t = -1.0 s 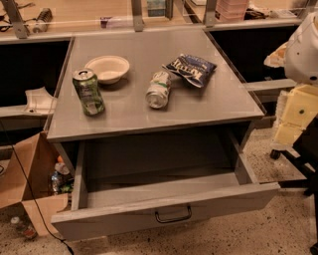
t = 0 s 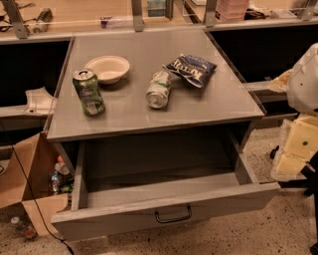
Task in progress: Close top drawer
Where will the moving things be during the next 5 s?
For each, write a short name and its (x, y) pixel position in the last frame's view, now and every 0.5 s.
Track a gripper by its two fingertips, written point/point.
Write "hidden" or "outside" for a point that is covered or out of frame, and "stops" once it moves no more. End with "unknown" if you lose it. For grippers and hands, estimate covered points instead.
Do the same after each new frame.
robot gripper with yellow fingers: (268, 87)/(277, 178) (268, 108)/(276, 183) (262, 133)/(263, 157) (259, 152)/(260, 157) (249, 166)/(250, 170) (242, 176)/(244, 180) (240, 189)/(241, 192) (237, 201)/(239, 205) (238, 205)/(239, 209) (236, 216)/(238, 220) (233, 227)/(236, 231)

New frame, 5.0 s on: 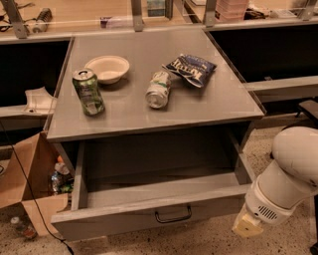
gray drawer with metal handle: (164, 180) (164, 180) (164, 179) (162, 173) (162, 171) (161, 167) (160, 159) (159, 159) (159, 158) (158, 154) (158, 153)
robot gripper with yellow fingers: (233, 227)/(236, 231) (227, 223)/(229, 227) (214, 213)/(217, 216) (206, 203)/(208, 206) (202, 199)/(205, 203) (198, 193)/(201, 196) (192, 179)/(195, 182) (191, 175)/(193, 178) (189, 171)/(191, 174) (185, 164)/(188, 167) (183, 163)/(185, 166)

